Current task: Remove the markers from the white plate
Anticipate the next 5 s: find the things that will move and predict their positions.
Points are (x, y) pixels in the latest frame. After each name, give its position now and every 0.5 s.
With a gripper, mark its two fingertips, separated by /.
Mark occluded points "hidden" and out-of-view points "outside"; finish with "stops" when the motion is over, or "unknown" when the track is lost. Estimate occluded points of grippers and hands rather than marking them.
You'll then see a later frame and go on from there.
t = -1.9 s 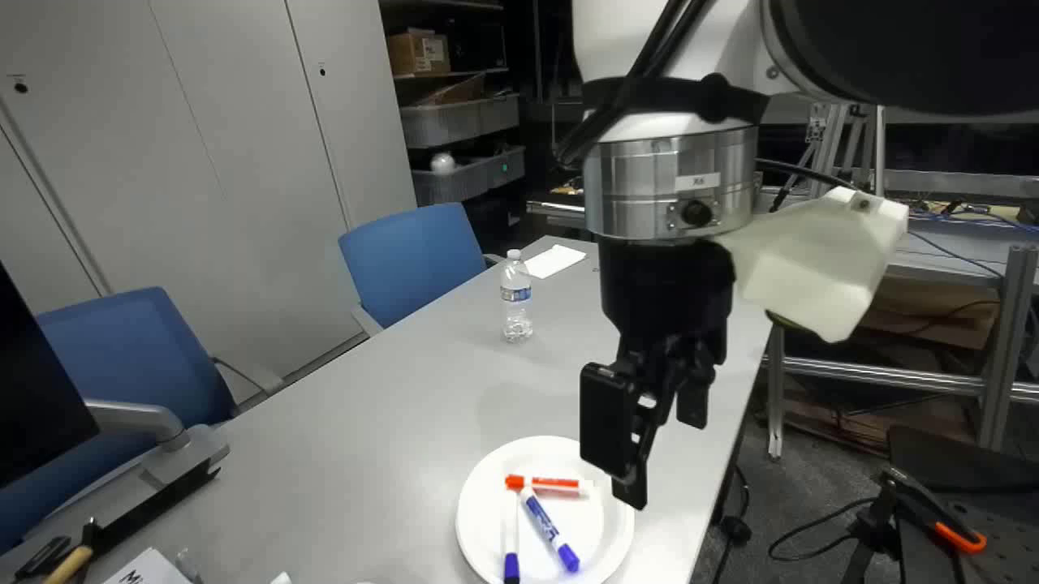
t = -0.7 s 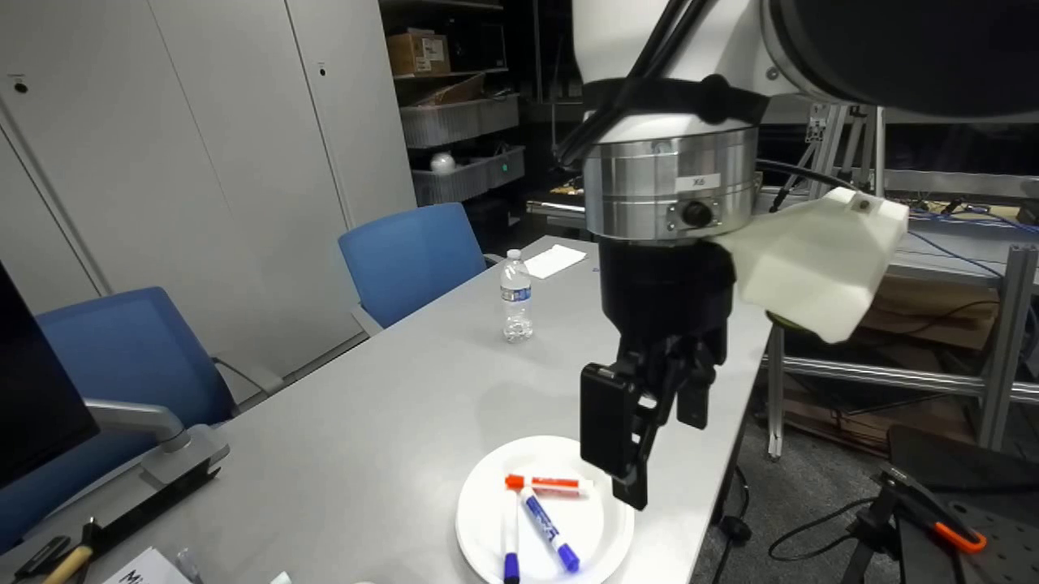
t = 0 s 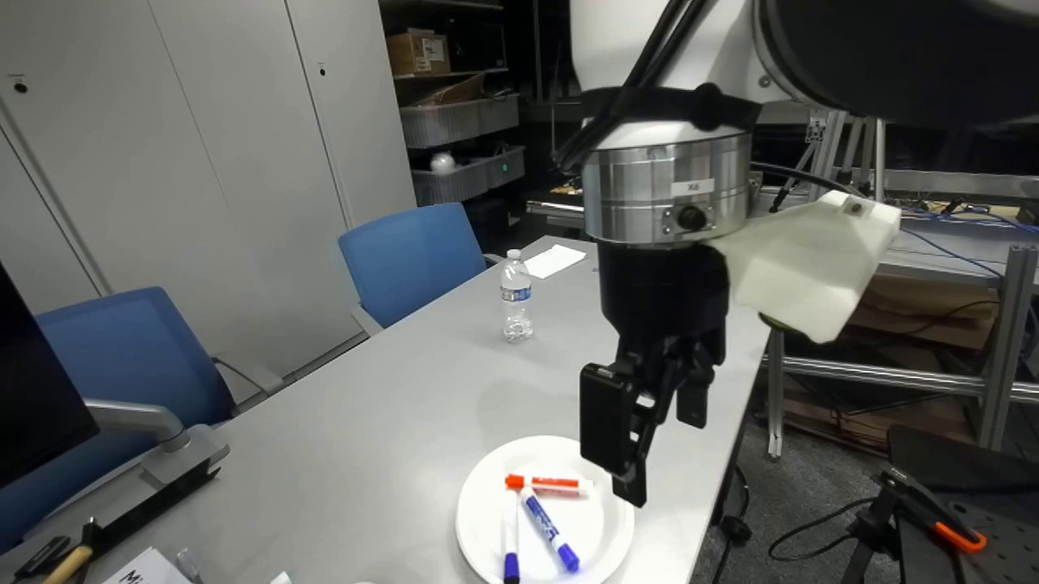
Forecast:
blue Expo marker: (549, 529) (549, 529) (549, 529) (549, 529) (549, 529) (549, 529) (549, 529) (549, 529) (549, 529) (555, 528) (567, 518)
gripper: (688, 419)/(632, 488) (661, 396)/(612, 452) (629, 397)/(596, 448) (624, 400)/(591, 451) (595, 431)/(565, 486) (566, 453)/(540, 508) (551, 460)/(531, 514) (550, 472)/(532, 526) (553, 478)/(536, 533) (558, 482)/(542, 536) (554, 497)/(547, 521)

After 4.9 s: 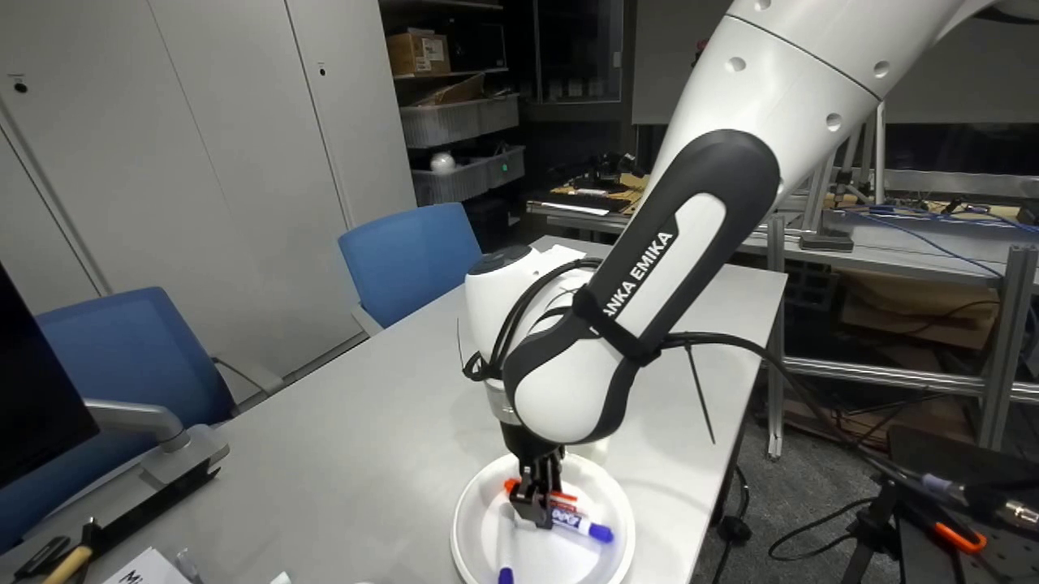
red-capped marker: (545, 495) (546, 494) (526, 466) (496, 424) (526, 386) (563, 395) (586, 414) (587, 441) (585, 445) stops
blue Expo marker: (567, 519) (567, 514) (549, 482) (515, 439) (542, 401) (577, 409) (598, 428) (599, 457) (596, 462) stops
purple-capped marker: (505, 552) (519, 555) (519, 555) (519, 555) (519, 555) (519, 555) (519, 555) (517, 557) (507, 570) (498, 581) (498, 581)
white plate: (542, 527) (544, 527) (544, 527) (544, 527) (544, 527) (544, 527) (544, 527) (542, 530) (532, 544) (524, 555) (524, 555)
gripper: (555, 493)/(546, 525) (554, 498)/(547, 521) (534, 467)/(525, 490) (500, 423)/(490, 444) (530, 387)/(520, 405) (568, 387)/(558, 403) (596, 416)/(584, 431) (591, 444)/(579, 461) (598, 442)/(574, 474) (600, 436)/(569, 477) (574, 380)/(543, 419)

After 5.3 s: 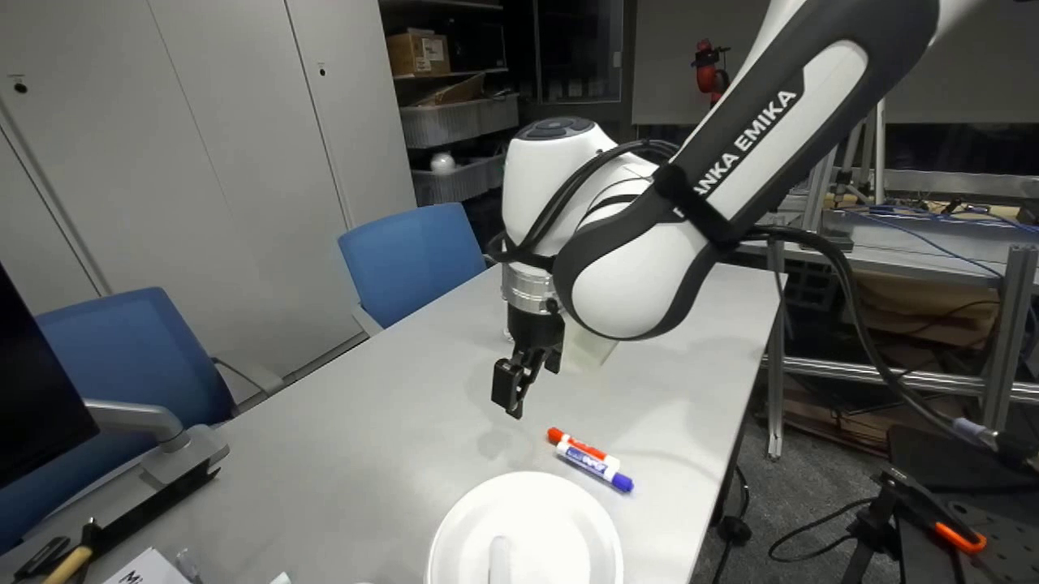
purple-capped marker: (498, 581) (498, 581) (498, 581) (498, 581) (498, 581) (498, 581) (494, 582) (490, 581) (491, 573) (520, 538) (594, 490)
gripper: (551, 370)/(516, 411) (524, 439)/(479, 489) (519, 464)/(458, 502) (523, 492)/(457, 524) (527, 502)/(459, 531) (534, 543)/(461, 565) (529, 575)/outside outside (497, 580)/outside (523, 530)/(504, 536) (592, 470)/(577, 478)

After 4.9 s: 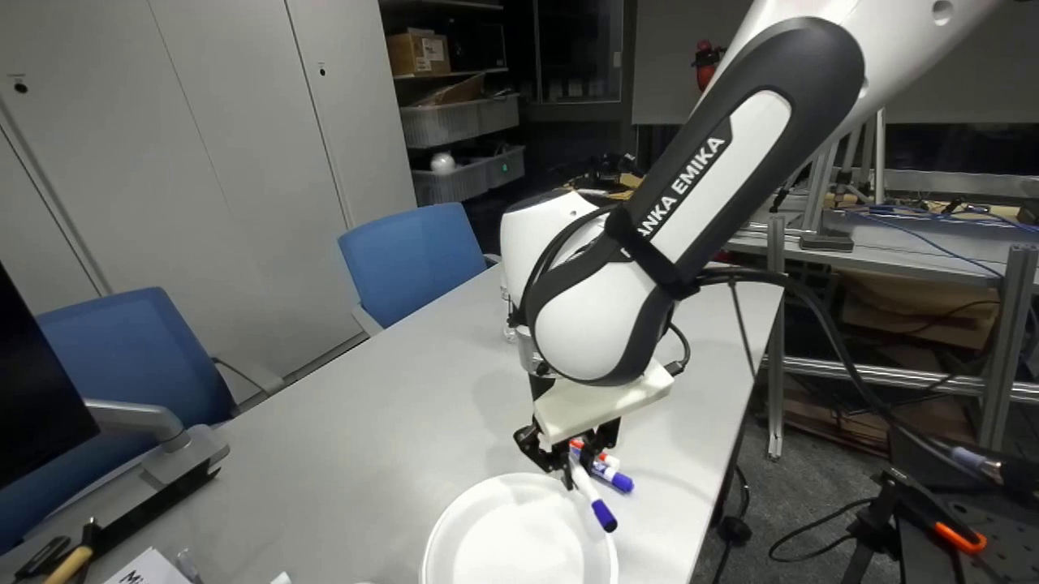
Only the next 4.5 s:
red-capped marker: (583, 449) (583, 449) (583, 449) (584, 448) (592, 441) (604, 424) hidden hidden hidden hidden
blue Expo marker: (594, 466) (594, 466) (594, 466) (585, 460) (589, 455) (599, 441) (610, 429) (622, 414) hidden hidden
purple-capped marker: (591, 493) (615, 473) (602, 479) (582, 470) (571, 473) stops
gripper: (586, 476)/(570, 483) (611, 451)/(598, 461) (597, 462)/(584, 471) (577, 450)/(565, 458) (582, 442)/(553, 461) (591, 436)/(543, 466) (602, 440)/(554, 472) (608, 422)/(555, 455) (621, 426)/(563, 469) unknown

